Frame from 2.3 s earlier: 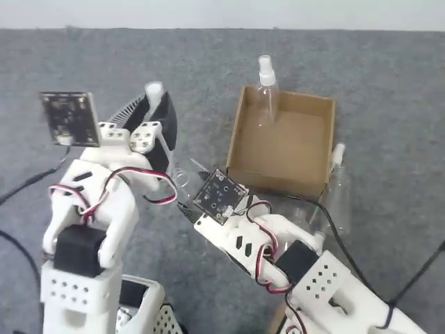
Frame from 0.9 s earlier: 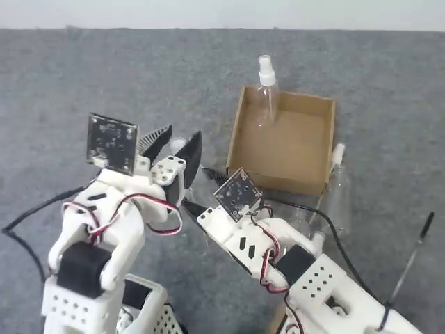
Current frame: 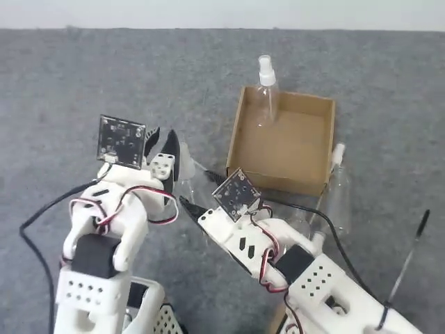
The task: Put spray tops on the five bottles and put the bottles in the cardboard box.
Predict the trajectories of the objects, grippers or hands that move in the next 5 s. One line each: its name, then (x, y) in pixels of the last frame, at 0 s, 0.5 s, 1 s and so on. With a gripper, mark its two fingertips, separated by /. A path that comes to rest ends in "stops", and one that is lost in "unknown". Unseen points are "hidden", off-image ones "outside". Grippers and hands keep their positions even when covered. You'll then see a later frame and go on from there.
white spray top with tube: (190, 176) (189, 176) (203, 164) (211, 130) (211, 111) (209, 116) (212, 129) (218, 137) (304, 85) (306, 87) (309, 89)
clear plastic bottle: (197, 202) (197, 202) (211, 191) (219, 158) (218, 139) (218, 144) (220, 157) (225, 164) (300, 108) (302, 109) (304, 109)
left gripper: (159, 127)/(172, 129) (132, 136)/(146, 136) (147, 152)/(160, 152) (158, 157)/(186, 163) (172, 161)/(212, 177) (180, 161)/(224, 184) (181, 161)/(224, 185) (182, 162)/(225, 186) (181, 162)/(220, 181) (173, 158)/(200, 170) (165, 153)/(180, 160)
right gripper: (179, 196)/(204, 170) (178, 193)/(204, 168) (191, 182)/(218, 159) (197, 149)/(229, 129) (196, 131)/(231, 113) (195, 136)/(230, 119) (196, 151)/(232, 133) (200, 157)/(236, 141) (284, 97)/(317, 94) (288, 97)/(319, 95) (292, 96)/(321, 95)

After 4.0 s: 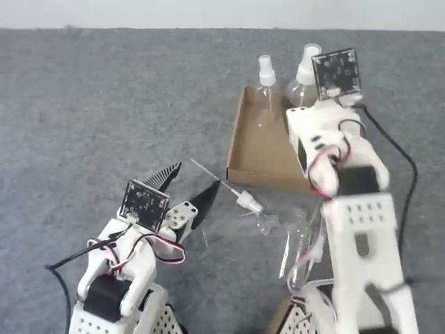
white spray top with tube: (304, 85) (306, 87) (309, 89) (311, 91) stops
left gripper: (181, 162)/(220, 181) (173, 158)/(200, 170) (165, 153)/(180, 160) (159, 150)/(163, 151) stops
right gripper: (284, 97)/(317, 94) (288, 97)/(319, 95) (292, 96)/(321, 95) (295, 96)/(322, 96) (295, 95)/(323, 96) (294, 95)/(324, 95) (293, 95)/(325, 95) (292, 96)/(325, 95) (292, 95)/(326, 94) (293, 93)/(327, 93) (302, 78)/(337, 77)

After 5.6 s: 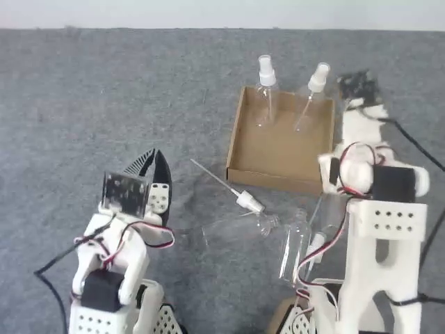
clear plastic bottle: (295, 248) (295, 248) (295, 248) (295, 248) (295, 248) (297, 245) hidden hidden hidden hidden (392, 193)
white spray top with tube: (310, 264) (310, 264) (310, 264) (310, 265) (310, 270) (312, 283) (313, 289) stops
left gripper: (154, 148)/(159, 150) (174, 171)/(179, 173) (183, 186)/(188, 188) (156, 175)/(162, 177) stops
right gripper: (332, 166)/(362, 166) (322, 192)/(351, 190) (308, 217)/(336, 214) (281, 239)/(312, 233) (281, 246)/(309, 241) (283, 244)/(309, 239) (314, 219)/(339, 217) (354, 199)/(379, 200) (379, 197)/(403, 202) (367, 219)/(388, 225) (355, 242)/(374, 248)

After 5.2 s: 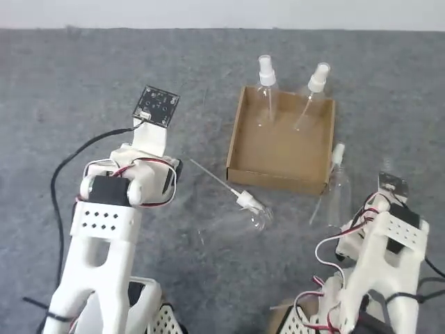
white spray top with tube: (313, 289) (313, 288) (311, 287) (311, 285) (311, 271) (306, 254) (304, 255) (304, 257) (303, 255) (290, 242) (238, 224)
left gripper: (157, 175)/(163, 176) (160, 175)/(165, 176) (161, 175)/(166, 176) (161, 175)/(166, 176) (161, 176)/(166, 177) (159, 177)/(164, 179) (153, 176)/(158, 178) (149, 176)/(154, 177) (147, 176)/(153, 177) (133, 174)/(139, 175) (106, 169)/(112, 169)
right gripper: (350, 250)/(369, 257) (340, 263)/(359, 271) (334, 263)/(351, 274) (333, 259)/(346, 270) (323, 245)/(334, 251) (304, 230)/(316, 232) (301, 233)/(313, 234) (299, 235)/(311, 236) (298, 233)/(310, 234) (283, 216)/(295, 215) (227, 199)/(239, 195)

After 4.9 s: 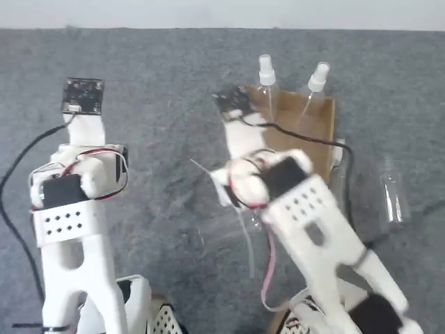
white spray top with tube: (242, 226) (221, 218) (200, 209) (192, 206) stops
clear plastic bottle: (339, 196) (339, 196) (339, 196) (339, 196) hidden hidden (339, 196) (343, 196) (348, 195) (351, 195) hidden
left gripper: (106, 168)/(111, 168) (109, 169)/(114, 170) (112, 170)/(118, 171) (117, 171)/(122, 172) (122, 172)/(128, 173) (128, 174)/(133, 175) (132, 175)/(138, 176) (136, 176)/(142, 177) (140, 176)/(146, 177) stops
right gripper: (229, 200)/(241, 196) (215, 191)/(228, 191) (200, 182)/(215, 185) (199, 180)/(220, 180) (268, 175)/(291, 171) (320, 169)/(343, 167) (338, 169)/(359, 169) (343, 176)/(365, 177) (341, 186)/(363, 189) (349, 198)/(370, 202) (375, 194)/(395, 199)

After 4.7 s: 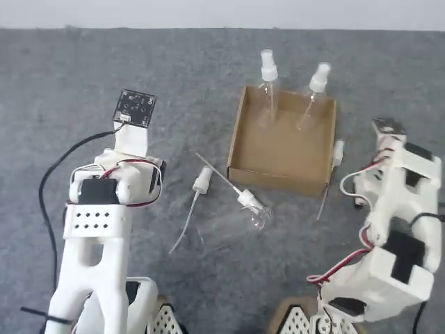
shallow cardboard box: (282, 141) (282, 141) (282, 141) (282, 141) (281, 139) (278, 139) (277, 138) (275, 137) stops
clear bottle with white spray top: (268, 90) (266, 92) (266, 93) (266, 93) (265, 92) (262, 91) (261, 90) stops
right gripper: (359, 204)/(379, 208) (385, 188)/(405, 192) (358, 160)/(379, 164) (339, 151)/(358, 155) (334, 153)/(353, 157) (332, 151)/(350, 155) (330, 149)/(347, 153) (329, 149)/(345, 153) (327, 149)/(342, 152) (327, 155)/(340, 158) (334, 157)/(346, 160)

